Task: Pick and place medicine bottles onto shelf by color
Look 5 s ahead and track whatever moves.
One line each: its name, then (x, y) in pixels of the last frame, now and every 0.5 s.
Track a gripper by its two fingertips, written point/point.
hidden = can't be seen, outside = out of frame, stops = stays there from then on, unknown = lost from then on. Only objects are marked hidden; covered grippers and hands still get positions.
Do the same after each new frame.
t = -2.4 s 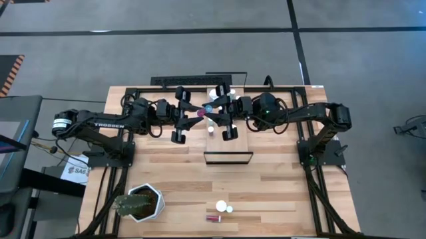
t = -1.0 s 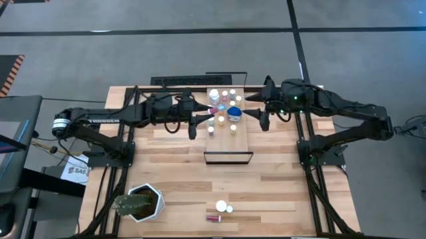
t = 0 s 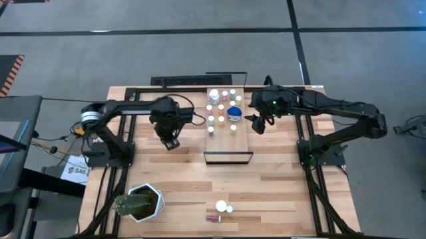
robot's left gripper: (162, 139)/(164, 143) (158, 142)/(160, 145) (161, 141)/(162, 145) (156, 145)/(158, 148) (156, 141)/(158, 147) (159, 134)/(162, 141) (162, 132)/(162, 140) (156, 138)/(157, 146) (158, 139)/(159, 146) stops

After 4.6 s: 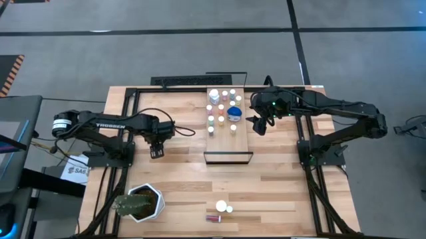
robot's left gripper: (158, 139)/(159, 146) (160, 140)/(162, 146) (161, 141)/(163, 145) (174, 131)/(177, 135) (191, 125)/(193, 130) (207, 134)/(209, 138) (213, 140)/(214, 144) (210, 140)/(212, 145) stops

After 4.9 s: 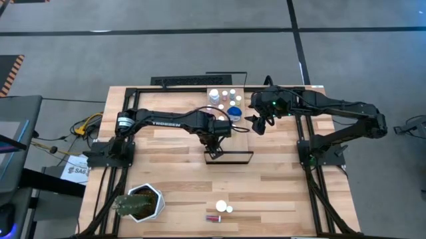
robot's left gripper: (210, 139)/(212, 144) (209, 136)/(212, 141) (198, 122)/(201, 130) (175, 127)/(180, 135) (174, 137)/(178, 144) (186, 142)/(187, 150) (185, 173)/(187, 181) (188, 178)/(190, 187) (189, 177)/(191, 186) (188, 178)/(189, 187) (187, 180)/(188, 189)
robot's right gripper: (244, 119)/(248, 107) (244, 119)/(248, 107) (244, 119)/(248, 107) (244, 119)/(248, 107) (244, 118)/(248, 107) (244, 118)/(248, 107) (238, 125)/(242, 116) (242, 178)/(244, 166) (239, 211)/(241, 199) (229, 212)/(233, 201) (227, 213)/(231, 201)

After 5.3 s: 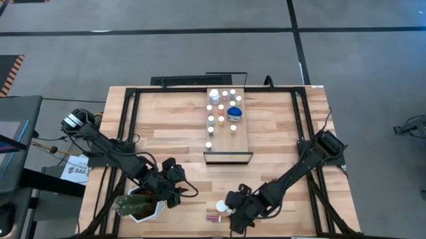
small pale bottle with white cap: (230, 209) (230, 209) (230, 209) (230, 209) (230, 209) (230, 209) (233, 199) (242, 155) hidden hidden hidden
robot's left gripper: (186, 180)/(188, 189) (186, 180)/(188, 189) (186, 180)/(188, 189) (186, 180)/(188, 189) (186, 180)/(188, 189) (186, 180)/(188, 189) (186, 180)/(188, 189) (188, 178)/(190, 186) (190, 172)/(193, 180) stops
robot's right gripper: (227, 215)/(231, 203) (226, 215)/(229, 202) (226, 214)/(229, 200) (228, 214)/(230, 201) (228, 212)/(230, 202) (229, 211)/(230, 206) (233, 203)/(234, 196) (239, 158)/(241, 151) (238, 129)/(240, 123) (228, 132)/(230, 126) (220, 133)/(223, 128)

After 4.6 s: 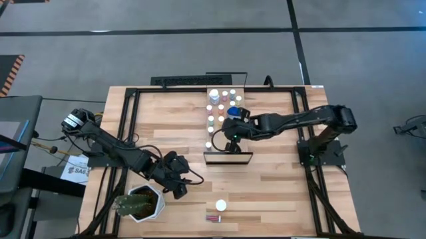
robot's right gripper: (226, 132)/(229, 127) (219, 135)/(221, 129) (223, 134)/(225, 129) (223, 133)/(225, 128) (222, 133)/(224, 128) (222, 131)/(224, 126) (221, 132)/(224, 128) (220, 133)/(223, 128) (217, 134)/(222, 126) (227, 130)/(232, 121) (241, 186)/(242, 173)

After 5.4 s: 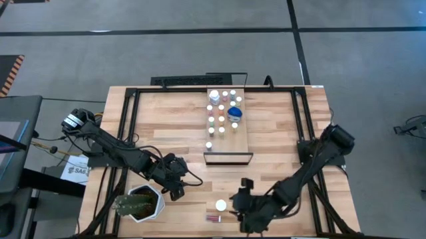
large white medicine bottle: (221, 206) (221, 206) (221, 206) (221, 206) (221, 206) hidden hidden hidden (220, 200) (231, 170) (243, 140)
robot's right gripper: (229, 210)/(230, 197) (228, 227)/(226, 214) (227, 232)/(223, 214) (223, 217)/(221, 199) (222, 212)/(220, 196) (220, 211)/(219, 195) (220, 211)/(220, 196) (220, 210)/(220, 199) (220, 212)/(219, 201) (228, 179)/(228, 167) (245, 141)/(249, 131)

